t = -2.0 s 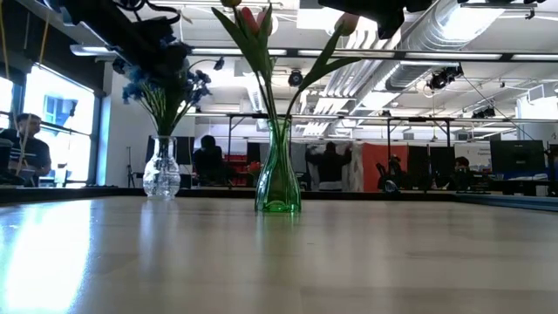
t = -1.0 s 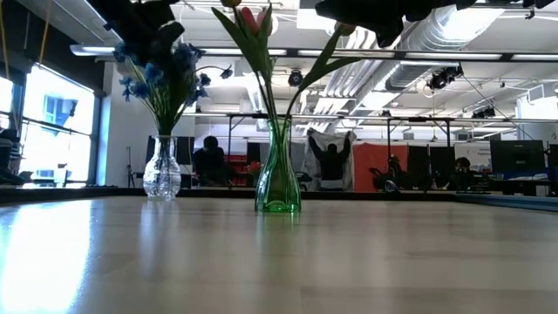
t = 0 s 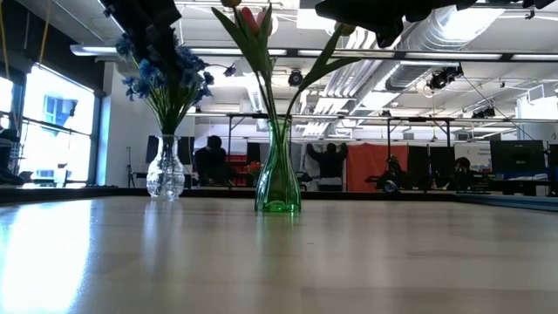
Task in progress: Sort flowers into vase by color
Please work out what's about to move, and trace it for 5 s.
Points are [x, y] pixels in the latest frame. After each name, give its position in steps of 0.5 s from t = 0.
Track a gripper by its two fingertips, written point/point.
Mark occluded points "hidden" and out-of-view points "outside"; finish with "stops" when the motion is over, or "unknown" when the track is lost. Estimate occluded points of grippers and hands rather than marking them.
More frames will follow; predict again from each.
robot's left gripper: [173, 76]/[180, 74] [169, 79]/[173, 79] [168, 87]/[169, 88] [164, 62]/[172, 59] [152, 19]/[157, 9] [92, 65]/[95, 57] [107, 133]/[112, 125] [179, 122]/[178, 112] [201, 157]/[203, 152] [211, 171]/[215, 168] [211, 171]/[215, 168]
robot's right gripper: outside/[317, 12] outside/[317, 12] outside/[317, 12] outside/[317, 12] outside/[317, 12] outside/[317, 12] outside/[317, 12] [319, 93]/[323, 99] [274, 140]/[289, 144] [268, 146]/[278, 149] [270, 149]/[275, 150]

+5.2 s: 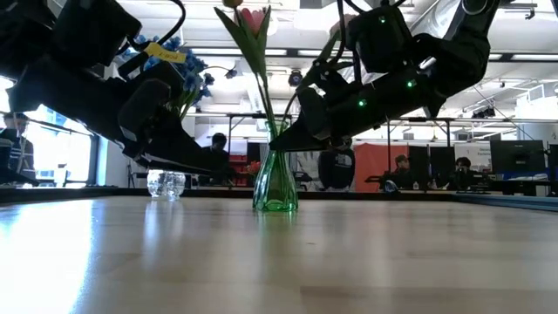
green vase with pink tulips: [278, 114] [330, 109] [369, 109] [387, 120] [393, 129] [394, 131] [397, 130] [400, 129] stops
robot's right gripper: [273, 151]/[278, 153] [312, 154]/[317, 153] [372, 135]/[376, 135] [383, 146]/[388, 147] [391, 155]/[396, 157] [393, 159]/[398, 160] [393, 163]/[405, 165] [411, 182]/[423, 184] [424, 199]/[432, 199] [422, 192]/[435, 190] [421, 179]/[422, 179]

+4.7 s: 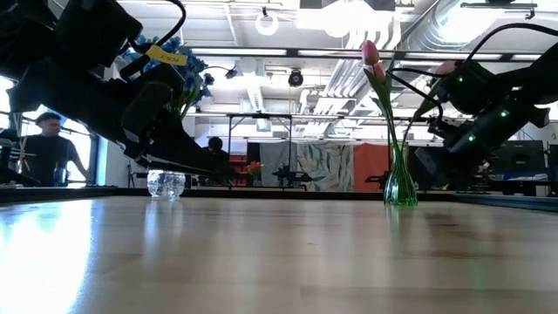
robot's right gripper: [424, 186]/[433, 185] [422, 180]/[423, 180] [413, 193]/[413, 193] [411, 198]/[411, 198] [438, 197]/[438, 197] [439, 163]/[439, 163] [447, 87]/[447, 87] [462, 31]/[462, 31] [454, 34]/[454, 34] [447, 80]/[447, 80] [444, 86]/[444, 86]

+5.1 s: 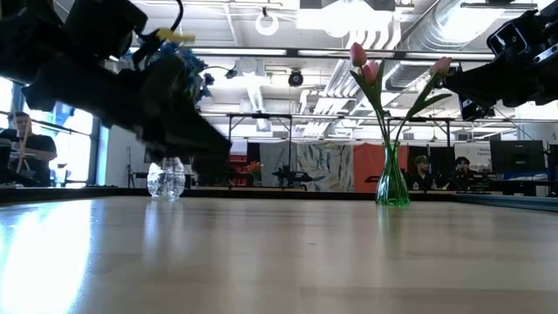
robot's left gripper: [223, 158]/[228, 152] [189, 103]/[189, 102] [160, 51]/[159, 51] [136, 62]/[136, 62] [145, 77]/[145, 77] [147, 84]/[147, 84] [113, 44]/[113, 44] [142, 76]/[142, 76] stops

